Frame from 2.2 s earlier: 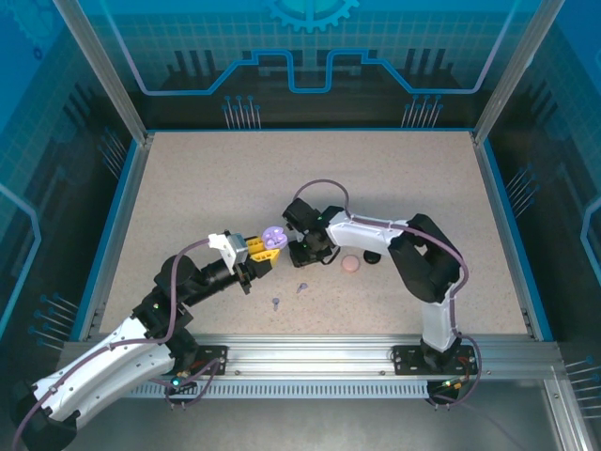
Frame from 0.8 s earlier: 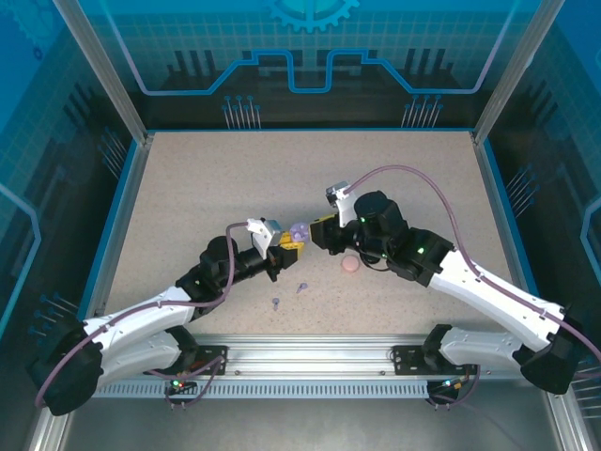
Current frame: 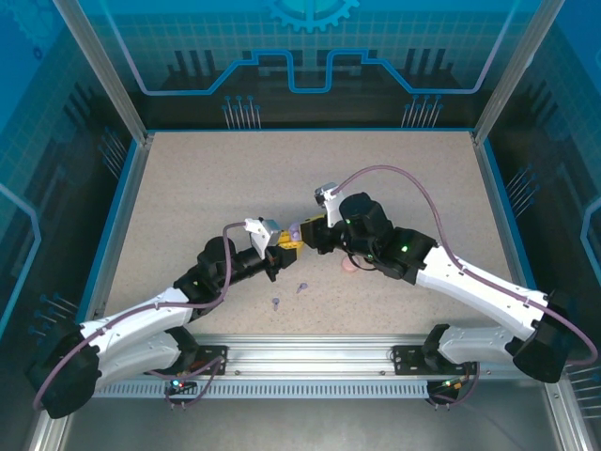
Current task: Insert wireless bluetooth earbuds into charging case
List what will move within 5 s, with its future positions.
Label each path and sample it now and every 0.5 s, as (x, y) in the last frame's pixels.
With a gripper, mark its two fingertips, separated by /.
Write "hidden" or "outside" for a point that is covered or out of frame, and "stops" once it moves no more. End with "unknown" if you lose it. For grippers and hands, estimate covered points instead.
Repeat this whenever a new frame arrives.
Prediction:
round purple charging case: (298, 232) (297, 232) (298, 232) (299, 233) (300, 235) (300, 237) (313, 238) (327, 239) (339, 241) stops
robot's left gripper: (298, 237)/(301, 241) (297, 236)/(301, 241) (297, 237)/(301, 241) (299, 237)/(302, 242) (299, 237)/(302, 242) (300, 238)/(303, 243) (308, 242)/(311, 246) (331, 242)/(335, 243) (336, 246)/(341, 247) (330, 243)/(342, 246) (291, 217)/(308, 219)
robot's right gripper: (299, 228)/(305, 226) (297, 230)/(304, 227) (298, 231)/(316, 222) (298, 235)/(311, 228) (294, 235)/(303, 229) (303, 232)/(313, 224) (347, 227)/(372, 220) (373, 234)/(403, 233) (378, 239)/(409, 239) (379, 242)/(409, 246) (354, 249)/(383, 241)

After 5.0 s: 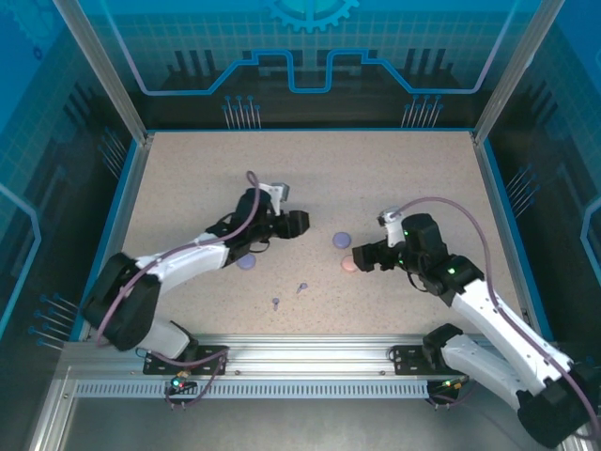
robot's left gripper: (290, 217)/(307, 218) (215, 210)/(243, 203) (172, 226)/(192, 203) (173, 226)/(191, 202) (174, 226)/(191, 202) (174, 226)/(191, 202) (183, 227)/(199, 205) (246, 231)/(260, 219) (291, 237)/(300, 234) (308, 240)/(314, 239) (312, 242)/(316, 241)
robot's right gripper: (354, 250)/(383, 241) (290, 239)/(315, 218) (244, 259)/(271, 241) (236, 270)/(260, 252) (238, 272)/(258, 257) (238, 271)/(253, 259) (253, 273)/(265, 263) (297, 253)/(307, 240) (307, 250)/(315, 235) stops

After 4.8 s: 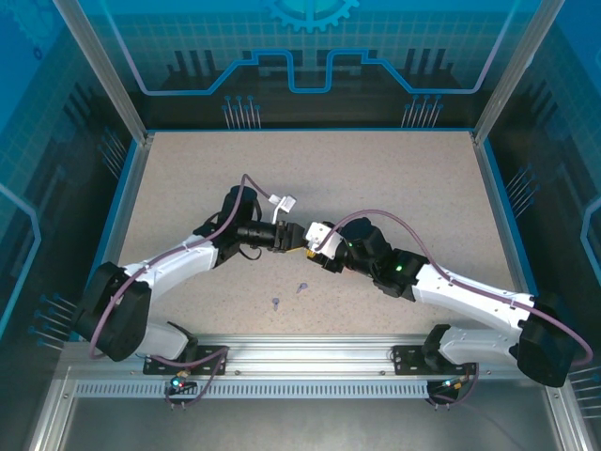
round purple charging case: hidden hidden (313, 229) (312, 231) (310, 228) (308, 226) (309, 226) (309, 225) (308, 224) (306, 224) (290, 230)
robot's left gripper: (311, 242)/(315, 241) (313, 242)/(315, 242) (309, 227)/(311, 229) (308, 227)/(310, 232) (308, 225)/(309, 231) (307, 225)/(309, 231) (307, 225)/(309, 231) (306, 224)/(308, 230) (306, 224)/(308, 229) (306, 227)/(308, 233) (293, 235)/(296, 240)
robot's right gripper: (308, 249)/(315, 234) (309, 248)/(317, 232) (321, 241)/(343, 209) (319, 236)/(337, 207) (315, 233)/(332, 204) (312, 222)/(331, 194) (313, 228)/(331, 199) (311, 230)/(329, 202) (311, 225)/(331, 198) (312, 218)/(332, 192) (325, 216)/(351, 200)

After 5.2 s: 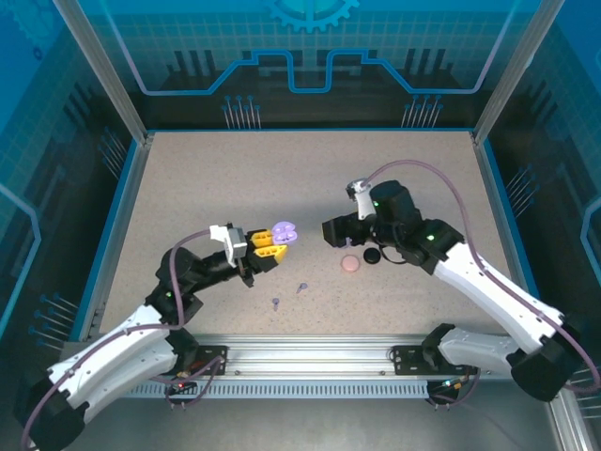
round purple charging case: (284, 233) (265, 236) (260, 232) (258, 231) (258, 231) (258, 231) (258, 231) (258, 232) (258, 232) (262, 232) (272, 231)
robot's left gripper: (282, 236)/(285, 242) (263, 238)/(266, 245) (256, 233)/(259, 240) (256, 234)/(259, 240) (256, 234)/(259, 241) (257, 234)/(259, 240) (256, 234)/(259, 241) (256, 235)/(259, 241) (257, 235)/(259, 241) (257, 235)/(260, 241) (272, 234)/(275, 240)
robot's right gripper: (323, 227)/(348, 221) (281, 280)/(302, 273) (267, 302)/(282, 296) (268, 306)/(281, 300) (274, 309)/(285, 303) (275, 308)/(285, 302) (267, 304)/(278, 298) (269, 309)/(278, 303) (271, 307)/(278, 303) (288, 286)/(293, 283) (312, 232)/(317, 229)

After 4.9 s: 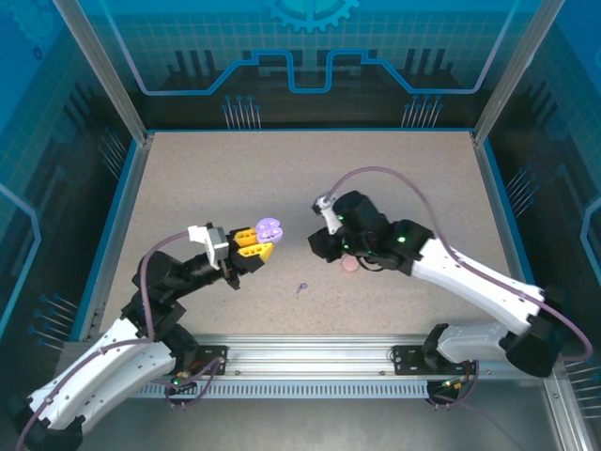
round purple charging case: (269, 231) (287, 229) (288, 229) (289, 229) (290, 228) (291, 227) (292, 226) (292, 225) (292, 225) (287, 225) (282, 225)
robot's left gripper: (267, 234)/(270, 240) (285, 232)/(288, 238) (288, 231)/(291, 236) stops
robot's right gripper: (309, 242)/(315, 240) (306, 225)/(311, 220) (287, 230)/(291, 225) (284, 228)/(289, 222) (284, 229)/(289, 223) (283, 227)/(287, 221) (283, 226)/(288, 221) (282, 225)/(287, 220) (282, 224)/(287, 218) (282, 229)/(289, 221) (302, 218)/(319, 203)

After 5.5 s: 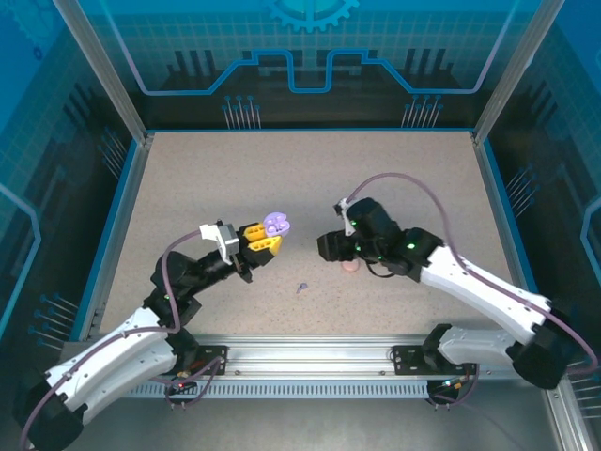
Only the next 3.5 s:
robot's right gripper: (319, 245)/(338, 242) (293, 283)/(312, 277) (294, 289)/(311, 283) (299, 293)/(312, 288) (294, 288)/(308, 283) (296, 288)/(309, 283) (295, 289)/(306, 285) (298, 289)/(305, 286)

